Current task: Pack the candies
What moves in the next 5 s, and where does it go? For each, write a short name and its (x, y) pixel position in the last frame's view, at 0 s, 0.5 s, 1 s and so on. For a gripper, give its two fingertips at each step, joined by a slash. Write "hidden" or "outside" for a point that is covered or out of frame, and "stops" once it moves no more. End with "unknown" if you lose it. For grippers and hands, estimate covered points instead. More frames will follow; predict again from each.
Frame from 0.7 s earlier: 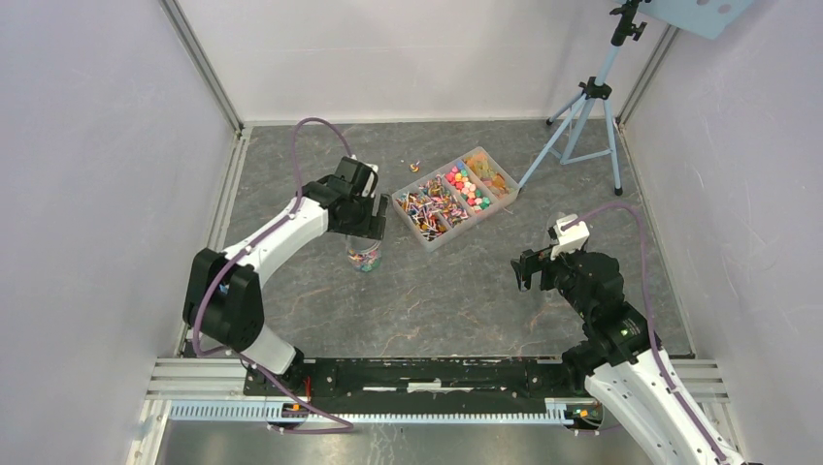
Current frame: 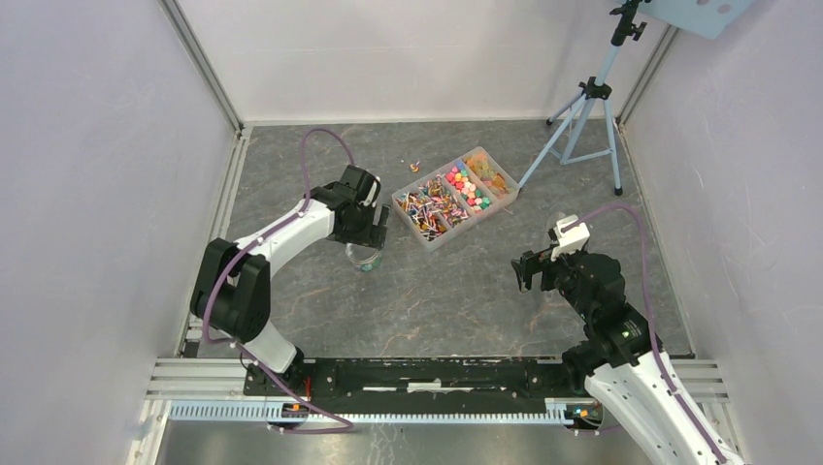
clear candy jar with silver lid: (364, 253) (380, 262) (402, 285) (409, 290) (409, 289) (409, 289) (413, 289) (416, 290) (415, 290) hidden hidden
robot's left gripper: (349, 241)/(380, 247) (364, 250)/(395, 256) (392, 275)/(423, 283) (384, 264)/(417, 269) (377, 278)/(395, 276) (383, 289)/(395, 287) (397, 286)/(402, 285) (390, 275)/(405, 269) (387, 283)/(403, 275) (399, 300)/(413, 293) (407, 295)/(417, 290)
robot's right gripper: (511, 260)/(546, 246) (510, 261)/(543, 247) (501, 263)/(533, 248) (483, 273)/(504, 264) (442, 292)/(456, 284) (425, 288)/(434, 284) (429, 290)/(433, 288) (417, 281)/(436, 253) (414, 305)/(420, 270) (409, 298)/(414, 273) (407, 293)/(417, 275)

